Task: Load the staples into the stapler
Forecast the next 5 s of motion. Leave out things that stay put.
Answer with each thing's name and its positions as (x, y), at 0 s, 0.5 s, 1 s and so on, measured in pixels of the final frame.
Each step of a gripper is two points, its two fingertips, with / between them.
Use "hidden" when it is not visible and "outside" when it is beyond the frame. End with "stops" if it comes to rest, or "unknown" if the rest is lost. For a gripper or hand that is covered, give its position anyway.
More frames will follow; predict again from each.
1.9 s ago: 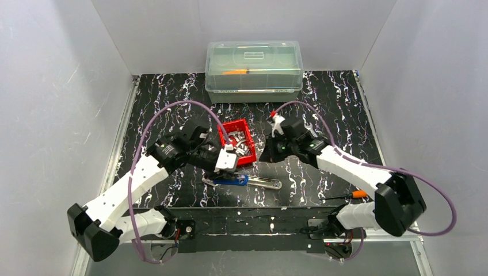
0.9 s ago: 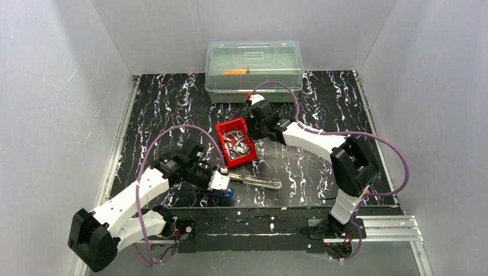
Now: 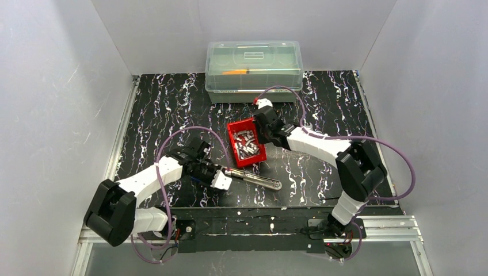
blue stapler: (207, 181) (220, 173) (224, 185) (226, 186) (228, 185) (230, 182) (234, 177) (236, 173) (233, 172) (231, 172) (242, 174)
red bin of staples: (246, 143) (260, 144) stops
left gripper: (214, 188)/(219, 181) (226, 179)/(230, 172) (232, 190)/(236, 183) (236, 190)/(239, 183) (239, 189)/(242, 182) (244, 185)/(247, 177) (251, 178)/(254, 170) (256, 173)/(259, 165) (254, 175)/(257, 165) (250, 177)/(253, 167) (254, 176)/(257, 166)
right gripper: (260, 143)/(257, 141) (271, 143)/(267, 142) (262, 168)/(259, 164) (255, 186)/(253, 180) (251, 188)/(248, 182) (252, 187)/(250, 180) (259, 184)/(256, 178) (262, 180)/(257, 171) (255, 176)/(256, 160) (249, 172)/(253, 153) (252, 176)/(254, 149)

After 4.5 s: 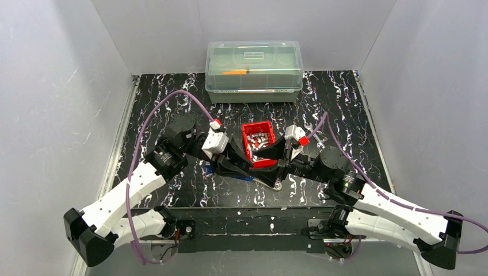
blue stapler: (230, 172) (241, 174) (251, 176) (250, 176) (249, 177) (249, 174) (245, 176) (242, 182) (239, 191) (236, 193) (233, 191)
left gripper: (250, 177)/(253, 167) (254, 176)/(257, 166) (257, 175)/(261, 165) (255, 176)/(258, 166) (253, 177)/(256, 168) (253, 174)/(256, 164) (242, 174)/(247, 163) (228, 177)/(231, 167) (221, 186)/(223, 178) (214, 187)/(217, 180) (207, 185)/(210, 179)
right gripper: (249, 172)/(253, 153) (252, 175)/(254, 149) (254, 178)/(256, 145) (253, 178)/(259, 149) (248, 181)/(253, 156) (250, 177)/(255, 160) (253, 183)/(257, 170) (257, 192)/(260, 181) (259, 200)/(263, 191) (260, 203)/(263, 194) (257, 203)/(261, 194)

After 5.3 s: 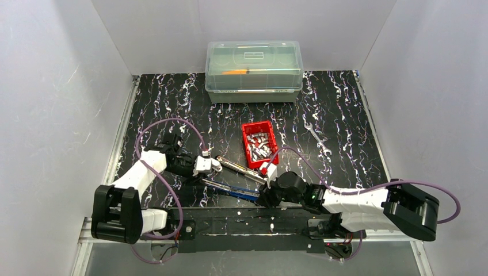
left gripper: (204, 185)/(207, 178) (201, 183)/(204, 176) (198, 180)/(202, 173) (194, 164)/(205, 157) (190, 143)/(209, 137) (192, 130)/(211, 123) (197, 124)/(213, 118) (198, 125)/(215, 119) stops
right gripper: (255, 203)/(259, 194) (254, 203)/(258, 194) (253, 203)/(257, 194) (255, 180)/(256, 173) (258, 150)/(255, 146) (259, 144)/(255, 141) (258, 146)/(254, 143) (259, 147)/(254, 145) stops

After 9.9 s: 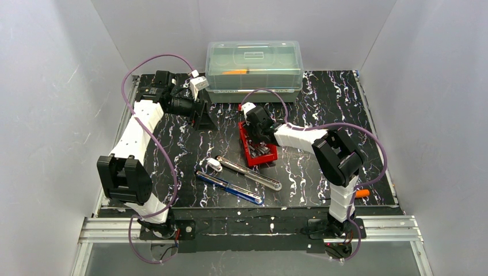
left gripper: (197, 130)/(217, 129) (197, 130)/(217, 129) (196, 130)/(217, 130) (196, 133)/(217, 132) (195, 137)/(216, 136) (195, 139)/(216, 139) stops
right gripper: (256, 145)/(252, 144) (256, 146)/(252, 145) (256, 146)/(252, 145) (255, 143)/(252, 142) (255, 138)/(252, 138) (257, 140)/(253, 139) (258, 150)/(253, 148) (257, 153)/(253, 152) (256, 155)/(253, 153) (256, 153)/(254, 152) (257, 147)/(255, 146)

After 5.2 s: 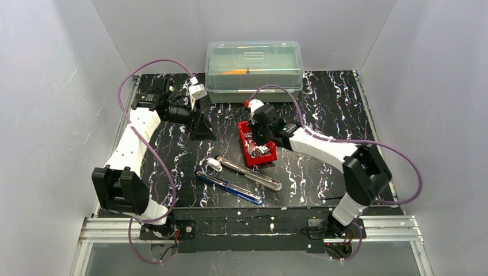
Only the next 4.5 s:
left gripper: (193, 140)/(216, 139) (218, 150)/(227, 136) (229, 153)/(233, 134) (231, 154)/(235, 133) (234, 154)/(237, 132) (237, 155)/(238, 135) (237, 153)/(238, 137) (235, 153)/(237, 141) (236, 148)/(238, 142) (236, 146)/(237, 143)
right gripper: (258, 145)/(255, 143) (245, 139)/(244, 137) (241, 141)/(241, 139) (241, 142)/(240, 140) stops

